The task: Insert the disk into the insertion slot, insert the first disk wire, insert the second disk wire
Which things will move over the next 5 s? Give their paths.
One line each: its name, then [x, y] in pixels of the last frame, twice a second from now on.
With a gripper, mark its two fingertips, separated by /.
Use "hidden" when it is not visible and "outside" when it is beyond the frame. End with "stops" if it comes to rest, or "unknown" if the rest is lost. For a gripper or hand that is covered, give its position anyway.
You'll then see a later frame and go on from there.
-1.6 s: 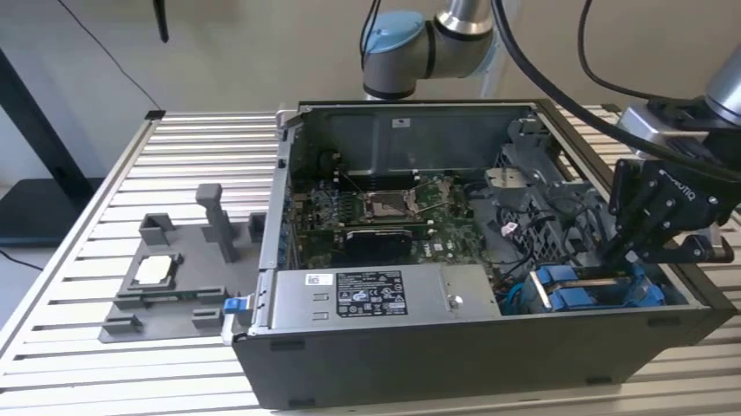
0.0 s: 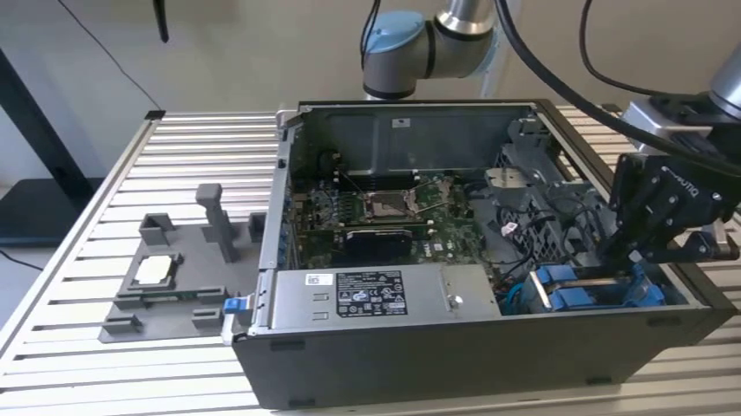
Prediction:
gripper: [606, 253]/[615, 265] [610, 245]/[619, 258] [615, 237]/[624, 250] [618, 231]/[627, 243] [619, 225]/[628, 237] [614, 223]/[623, 236] [610, 223]/[619, 235] [607, 223]/[616, 235] [607, 222]/[616, 234] [605, 219]/[613, 231] [599, 217]/[608, 229]

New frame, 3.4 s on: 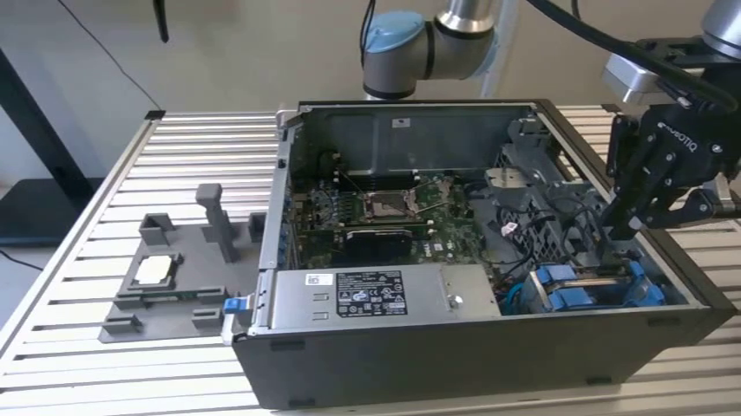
gripper: [607, 223]/[616, 235] [607, 222]/[616, 235] [605, 220]/[614, 232] [600, 218]/[609, 230] [593, 216]/[602, 228] [585, 214]/[593, 226] [576, 212]/[584, 224] [569, 209]/[577, 221] [565, 209]/[572, 221] stops

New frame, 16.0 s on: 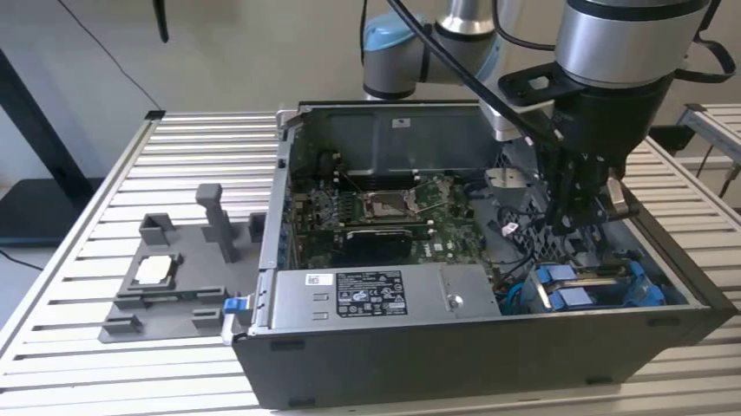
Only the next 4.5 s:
gripper: [554, 220]/[560, 229] [556, 222]/[558, 226] [556, 222]/[558, 226] [556, 222]/[558, 226] [556, 223]/[558, 227] [559, 227]/[561, 231] [562, 233]/[565, 237] [566, 238]/[569, 242] [568, 241]/[571, 245] [570, 243]/[572, 247]

